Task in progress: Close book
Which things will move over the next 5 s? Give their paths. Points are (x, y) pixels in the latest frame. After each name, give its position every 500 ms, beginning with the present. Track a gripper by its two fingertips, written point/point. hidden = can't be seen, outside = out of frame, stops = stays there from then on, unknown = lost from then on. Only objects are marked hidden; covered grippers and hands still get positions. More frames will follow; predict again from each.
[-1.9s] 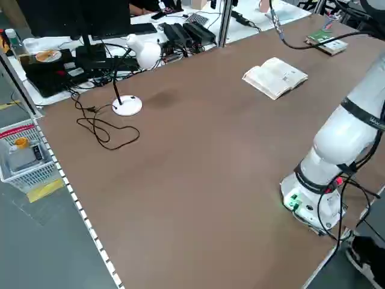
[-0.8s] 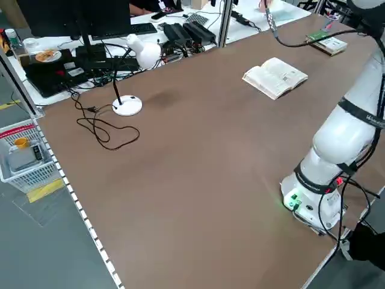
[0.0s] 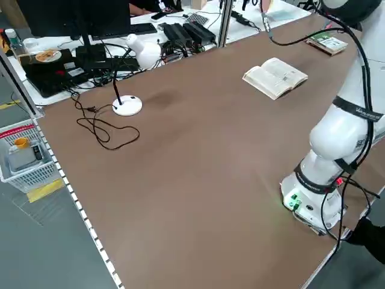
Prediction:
black robot gripper: (221, 8)/(244, 10) (229, 16)/(251, 18) (237, 24)/(259, 26) (243, 31)/(265, 34) (245, 37)/(269, 39) (247, 43)/(271, 44) (247, 44)/(271, 47) (247, 46)/(271, 49) (247, 49)/(270, 51) (246, 51)/(270, 53) (245, 52)/(269, 55)

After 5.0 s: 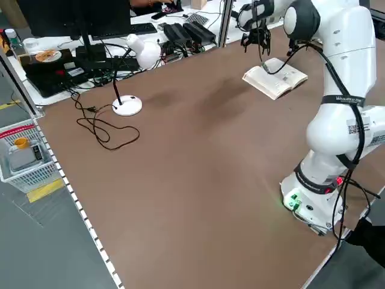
black robot gripper: (245, 52)/(269, 55) (246, 55)/(269, 58) (246, 57)/(270, 60) (247, 60)/(270, 63) (248, 60)/(272, 63) (249, 61)/(273, 64) (250, 63)/(273, 66) (250, 64)/(273, 67) (249, 65)/(272, 68) stops

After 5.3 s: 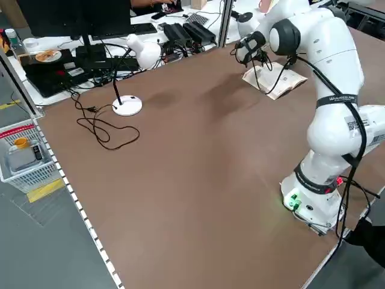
white paperback book: (275, 78) (275, 78) (275, 78) (275, 78) (275, 78) (276, 77) (277, 77) (278, 76) (279, 75) (282, 74) (284, 73)
black robot gripper: (247, 67)/(271, 70) (251, 69)/(273, 72) (252, 70)/(274, 73) (253, 71)/(275, 73) (253, 71)/(276, 73) (254, 70)/(276, 72) (254, 69)/(276, 69) (254, 67)/(276, 67) (255, 67)/(277, 65) (257, 66)/(279, 64) (259, 66)/(280, 63)

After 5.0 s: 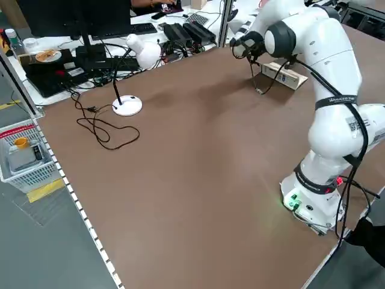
black robot gripper: (259, 66)/(280, 63) (261, 65)/(281, 61) (262, 64)/(283, 60) (263, 63)/(284, 59) (264, 63)/(284, 59) (263, 60)/(283, 57) (261, 57)/(282, 54) (263, 49)/(283, 45) (264, 38)/(284, 35) (259, 22)/(281, 17) (247, 19)/(270, 15)

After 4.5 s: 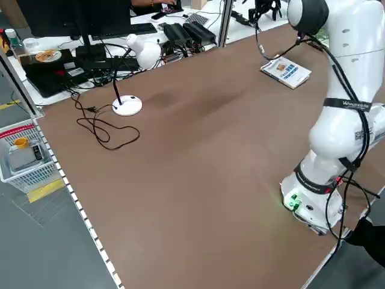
black robot gripper: (259, 22)/(281, 17) (247, 19)/(270, 15) (236, 18)/(259, 15) (226, 18)/(248, 15) (218, 16)/(239, 14) (214, 11)/(235, 10) (216, 8)/(237, 7) (223, 8)/(243, 5) (230, 7)/(250, 4) (237, 8)/(257, 5) (235, 10)/(255, 6)

